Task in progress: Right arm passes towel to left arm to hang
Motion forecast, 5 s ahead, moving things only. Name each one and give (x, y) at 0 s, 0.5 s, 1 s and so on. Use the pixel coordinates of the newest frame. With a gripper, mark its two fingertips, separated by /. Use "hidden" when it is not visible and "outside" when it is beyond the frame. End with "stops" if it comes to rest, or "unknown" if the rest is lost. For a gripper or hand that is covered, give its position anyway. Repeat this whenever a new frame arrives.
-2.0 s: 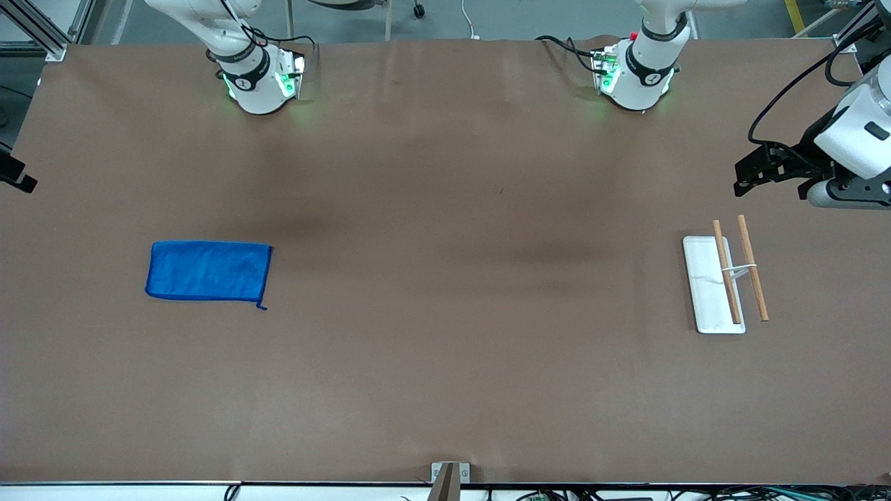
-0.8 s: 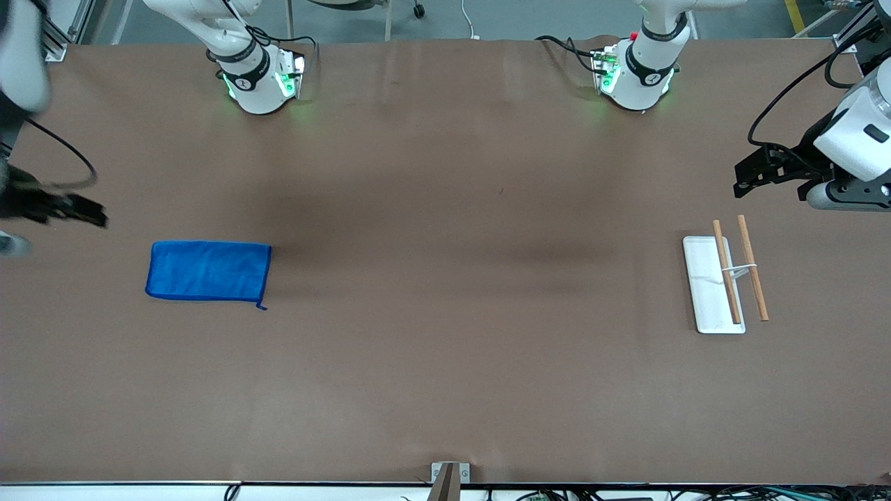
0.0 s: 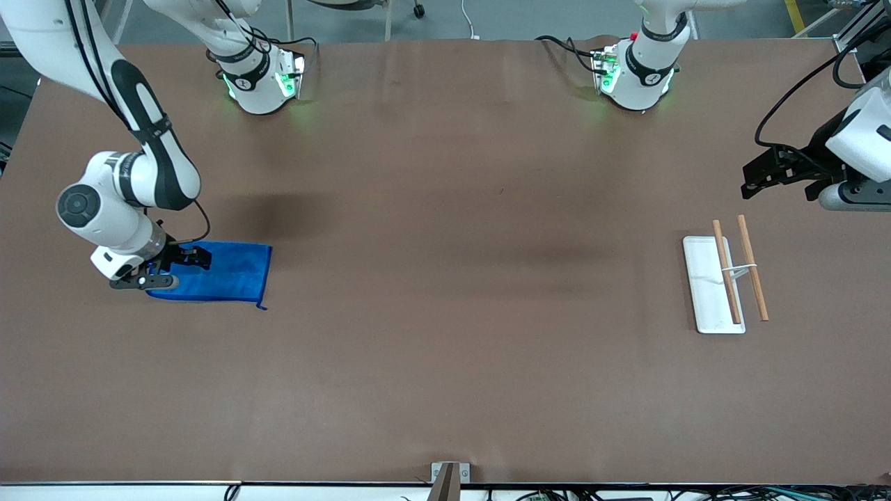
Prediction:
blue towel: (209, 271) (209, 271) (209, 271) (210, 268) (216, 258) (281, 247) (367, 225) (453, 184) (489, 167) (497, 161) (502, 157)
robot's left gripper: (746, 194)/(804, 196) (750, 194)/(808, 196) (750, 194)/(808, 196) (750, 194)/(808, 196) (750, 195)/(808, 196) (747, 195)/(806, 197) (697, 196)/(750, 205) (639, 171)/(678, 187) (593, 142)/(611, 162) (568, 134)/(564, 154) (550, 134)/(536, 156)
robot's right gripper: (168, 267)/(204, 265) (182, 268)/(210, 266) (195, 267)/(201, 267) (197, 262)/(198, 262) (187, 244)/(187, 243) (251, 232)/(252, 231) (354, 206)/(355, 206) (455, 157)/(455, 157) (483, 142)/(484, 142) (494, 136)/(494, 135) (501, 132)/(501, 132)

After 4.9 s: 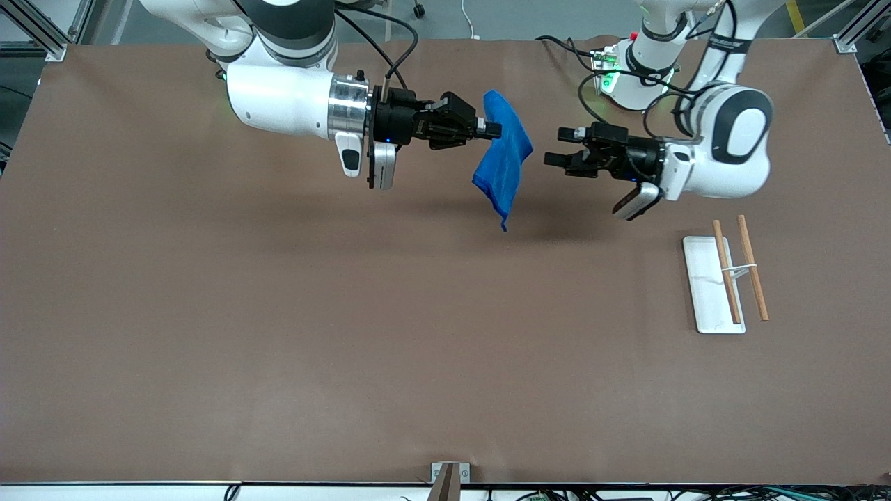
blue towel: (503, 157) (501, 157) (497, 157) (498, 159) (498, 179) (502, 209) (539, 215) (592, 232) (651, 241) (726, 253) (754, 257)
robot's left gripper: (558, 134)/(544, 156) (526, 149)/(513, 167) (514, 156)/(502, 173) (509, 173)/(506, 176) (512, 184)/(511, 185) (511, 182)/(510, 182) (554, 191)/(554, 192) (606, 205)/(607, 206) (661, 223)/(662, 223) (759, 245)/(760, 245) (806, 251)/(807, 251)
robot's right gripper: (501, 132)/(501, 132) (501, 131)/(502, 131) (502, 131)/(502, 131) (502, 131)/(503, 130) (502, 132)/(503, 131) (451, 186)/(468, 167) (344, 248)/(373, 230) (197, 252)/(235, 241) (77, 233)/(129, 230) (13, 179)/(68, 187) outside/(44, 183)

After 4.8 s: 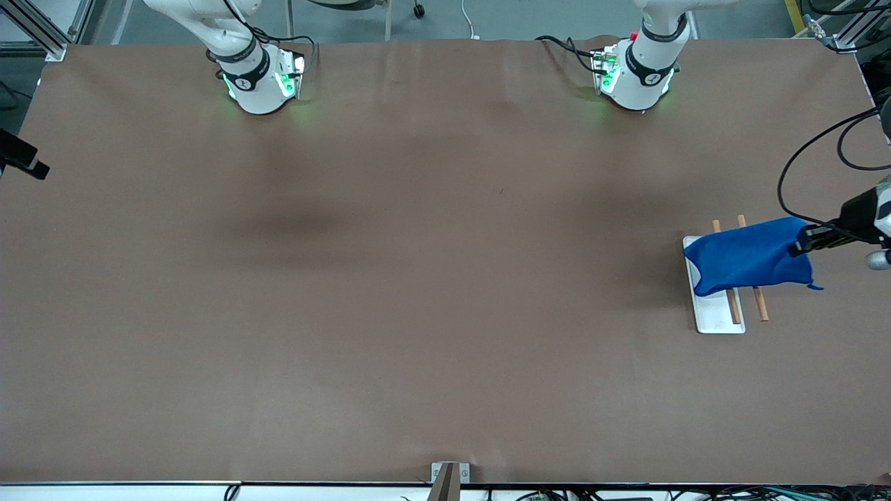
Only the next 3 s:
blue towel: (749, 256) (761, 257) (737, 263) (725, 266) stops
robot's left gripper: (790, 253)/(791, 253) (817, 250)/(820, 250) (812, 253)/(838, 250) (756, 243)/(802, 244) (741, 200)/(801, 204) (747, 178)/(808, 178) (741, 181)/(799, 181)
robot's right gripper: outside/(45, 174) outside/(40, 187) outside/(30, 187) stops

